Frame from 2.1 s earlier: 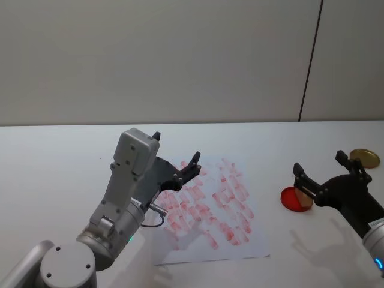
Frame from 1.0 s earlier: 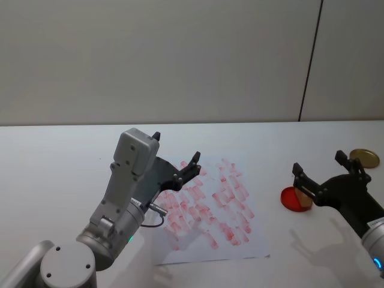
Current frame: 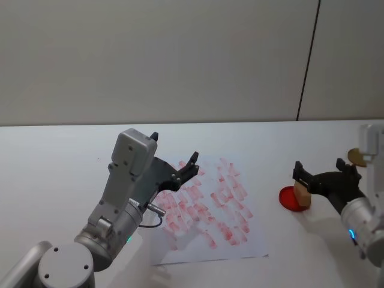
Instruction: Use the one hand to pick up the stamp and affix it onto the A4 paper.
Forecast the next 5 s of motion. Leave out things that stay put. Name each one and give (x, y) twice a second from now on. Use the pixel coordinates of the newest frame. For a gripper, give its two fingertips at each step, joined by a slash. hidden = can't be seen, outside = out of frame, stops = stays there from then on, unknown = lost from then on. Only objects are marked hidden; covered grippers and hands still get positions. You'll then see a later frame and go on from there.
wooden stamp: (304, 194) (304, 194) (304, 194) (303, 194) (301, 193) (300, 193) (291, 181) (276, 162) (258, 154) (232, 185) (226, 200)
round red ink pad: (296, 199) (296, 199) (296, 199) (296, 199) (295, 198) (294, 197) (293, 197) (292, 196) stops
robot's right gripper: (296, 167)/(335, 164) (283, 178)/(320, 175) (285, 188)/(310, 186) (294, 193)/(302, 192) (294, 199)/(302, 198) (292, 200)/(300, 200) (289, 170)/(297, 169) (275, 138)/(284, 136) (247, 156)/(256, 154) (224, 188)/(231, 185) (222, 202)/(229, 199)

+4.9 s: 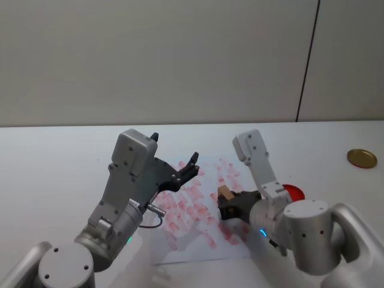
wooden stamp: (226, 199) (227, 203) (229, 200) (232, 190) (247, 152) (268, 141) (277, 161) (287, 181) (288, 186) stops
white paper with red marks: (205, 209) (205, 212) (207, 208) (209, 197) stops
robot's right gripper: (222, 200)/(229, 197) (223, 209)/(231, 206) (224, 208)/(231, 205) (225, 193)/(233, 190) (237, 148)/(245, 145) (268, 134)/(277, 132) (280, 159)/(289, 157) (280, 183)/(289, 181) (277, 186)/(296, 182) (276, 169)/(312, 160) (284, 160)/(323, 149)

